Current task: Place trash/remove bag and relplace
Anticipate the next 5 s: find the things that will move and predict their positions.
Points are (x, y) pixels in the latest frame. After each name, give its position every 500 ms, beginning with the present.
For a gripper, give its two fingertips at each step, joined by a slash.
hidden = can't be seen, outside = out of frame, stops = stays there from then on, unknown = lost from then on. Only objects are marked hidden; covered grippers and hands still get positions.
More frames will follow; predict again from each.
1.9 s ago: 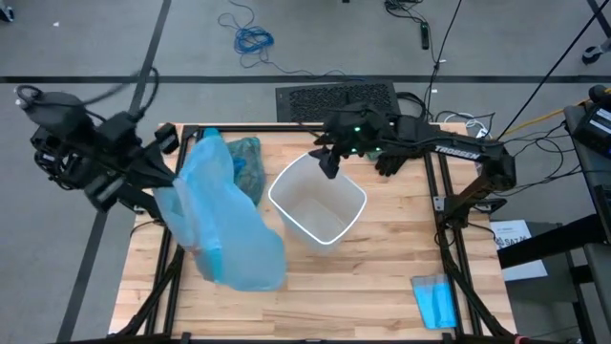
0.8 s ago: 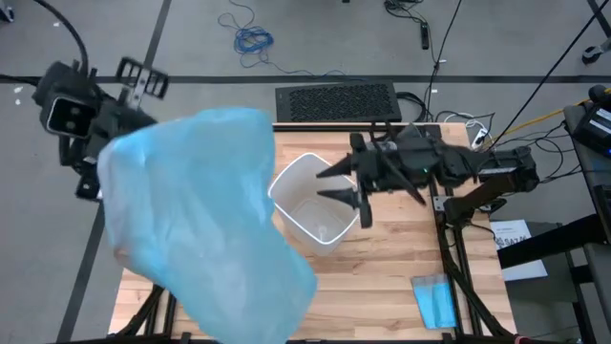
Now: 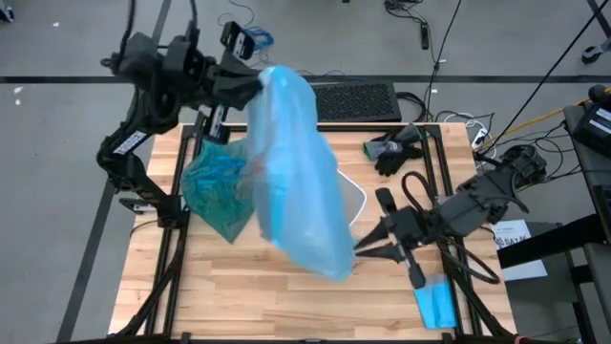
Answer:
light blue trash bag: (297, 177) (333, 186) (312, 197) (303, 202) (297, 206) (290, 206) (295, 204) (299, 202) (297, 202) (296, 209) (297, 216)
robot's left gripper: (270, 82)/(270, 82) (299, 145)/(299, 145) (258, 199)/(258, 199) (213, 216)/(213, 216) (224, 226)/(224, 226) (228, 228)/(228, 228) (241, 225)/(241, 225) (250, 217)/(250, 217) (253, 215)/(253, 215) (258, 217)/(258, 217) (297, 231)/(297, 231)
robot's right gripper: (355, 251)/(354, 246) (350, 227)/(350, 227) (367, 186)/(367, 186) (336, 175)/(336, 175) (316, 187)/(316, 187) (326, 184)/(326, 184) (361, 204)/(361, 204) (379, 244)/(379, 244) (352, 242)/(352, 242) (346, 213)/(346, 213) (330, 212)/(330, 212)

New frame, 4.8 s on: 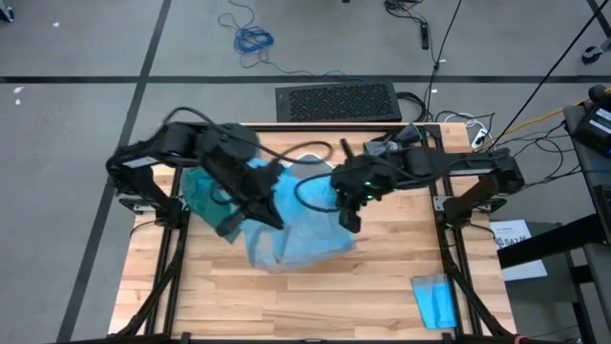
light blue trash bag: (295, 216) (299, 216) (303, 215) (303, 215) (302, 215) (307, 217) (310, 215) (323, 210) (326, 202) (326, 195) (326, 191)
robot's left gripper: (281, 228)/(281, 228) (302, 227)/(302, 227) (303, 224)/(303, 224) (300, 225)/(300, 225) (298, 227)/(298, 227) (299, 226)/(299, 226) (305, 224)/(305, 224) (304, 220)/(304, 220) (308, 179)/(308, 179) (317, 154)/(317, 154) (312, 141)/(312, 141)
robot's right gripper: (328, 204)/(328, 204) (351, 213)/(351, 213) (356, 202)/(356, 202) (340, 205)/(340, 205) (333, 214)/(333, 214) (352, 192)/(352, 192) (303, 179)/(303, 179) (313, 198)/(313, 198) (320, 189)/(320, 189) (335, 176)/(335, 176) (345, 180)/(345, 180)

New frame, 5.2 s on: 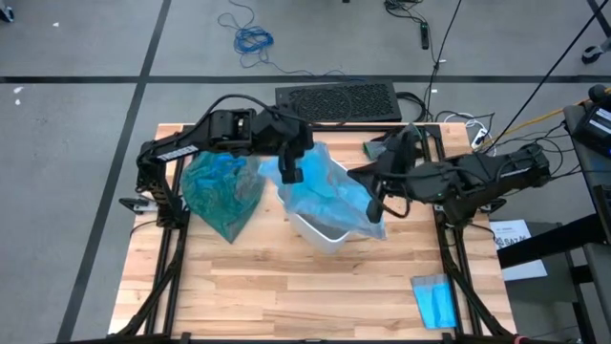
light blue trash bag: (326, 191) (326, 189) (324, 188) (327, 187) (318, 185) (325, 192) (323, 198) (327, 199) (337, 205) (345, 212) (344, 208)
robot's left gripper: (311, 145)/(311, 145) (311, 142)/(311, 142) (315, 140)/(315, 140) (316, 144)/(316, 144) (292, 139)/(292, 139) (303, 165)/(302, 166) (300, 160)/(296, 174) (265, 183)/(265, 189) (313, 197)/(313, 197) (339, 221)/(339, 221) (329, 224)/(329, 224)
robot's right gripper: (348, 172)/(348, 172) (350, 186)/(352, 178) (338, 197)/(342, 182) (339, 184)/(340, 183) (341, 184)/(341, 184) (338, 182)/(338, 182) (339, 185)/(339, 185) (346, 179)/(346, 179) (347, 185)/(347, 185) stops

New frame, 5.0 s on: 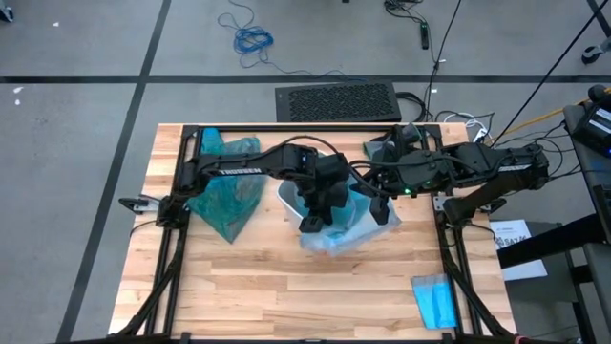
light blue trash bag: (344, 208) (338, 205) (336, 201) (331, 192) (328, 189) (328, 196) (329, 198) (333, 196) (338, 200) (339, 210) (329, 215)
robot's left gripper: (329, 224)/(329, 224) (326, 218)/(326, 218) (313, 194)/(313, 194) (288, 148)/(288, 148) (296, 171)/(296, 171) (292, 161)/(292, 169) (256, 146)/(258, 150) (285, 165)/(285, 165) (302, 185)/(302, 185) (312, 200)/(312, 200) (295, 182)/(295, 182)
robot's right gripper: (350, 187)/(350, 186) (350, 187)/(350, 187) (350, 187)/(350, 187) (350, 187)/(350, 187) (350, 187)/(350, 187) (350, 186)/(350, 186) (350, 186)/(350, 186) (350, 187)/(350, 187) (349, 184)/(349, 184) (348, 183)/(348, 183) (340, 194)/(340, 194)

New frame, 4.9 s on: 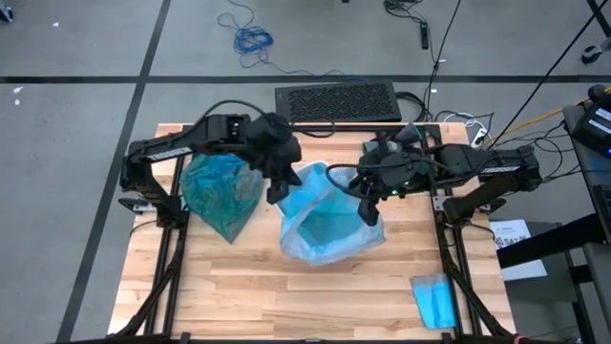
light blue trash bag: (330, 215) (326, 213) (327, 212) (327, 208) (326, 203) (324, 198) stops
robot's left gripper: (299, 184)/(299, 184) (281, 189)/(281, 189) (311, 215)/(311, 215) (321, 200)/(321, 200) (299, 189)/(299, 189) (287, 176)/(287, 176) (278, 170)/(278, 170) (269, 170)/(269, 170) (278, 197)/(281, 200) (277, 198)/(283, 204) (275, 196)/(275, 197)
robot's right gripper: (345, 189)/(345, 189) (331, 185)/(331, 185) (331, 179)/(331, 179) (338, 178)/(338, 178) (345, 173)/(345, 173) (342, 168)/(342, 168) stops

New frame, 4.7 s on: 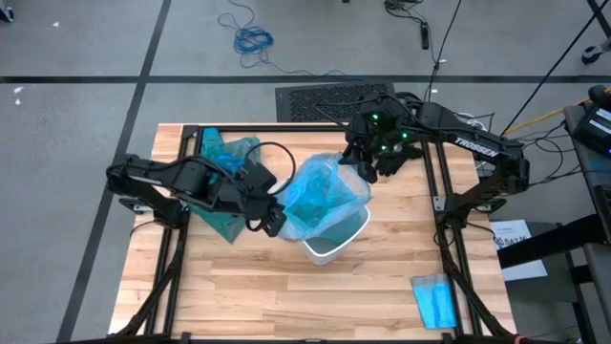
light blue trash bag: (320, 196) (321, 195) (321, 194) (326, 196) (330, 198) (330, 198) (330, 199) stops
robot's left gripper: (277, 200)/(284, 207) (267, 191)/(267, 191) (263, 184)/(263, 184) (275, 205)/(275, 205) (278, 205)/(278, 205) (278, 205)/(278, 205) (278, 204)/(278, 204) (278, 202)/(278, 202) (277, 207)/(277, 207) (276, 216)/(276, 216) (276, 216)/(276, 216)
robot's right gripper: (339, 163)/(339, 163) (342, 165)/(342, 165) (346, 168)/(346, 168) (347, 172)/(347, 172) (358, 177)/(358, 172) (358, 163)/(358, 155) (340, 170)/(340, 170) (334, 164)/(334, 164) (337, 177)/(337, 177) (345, 170)/(345, 169) (353, 172)/(353, 165)

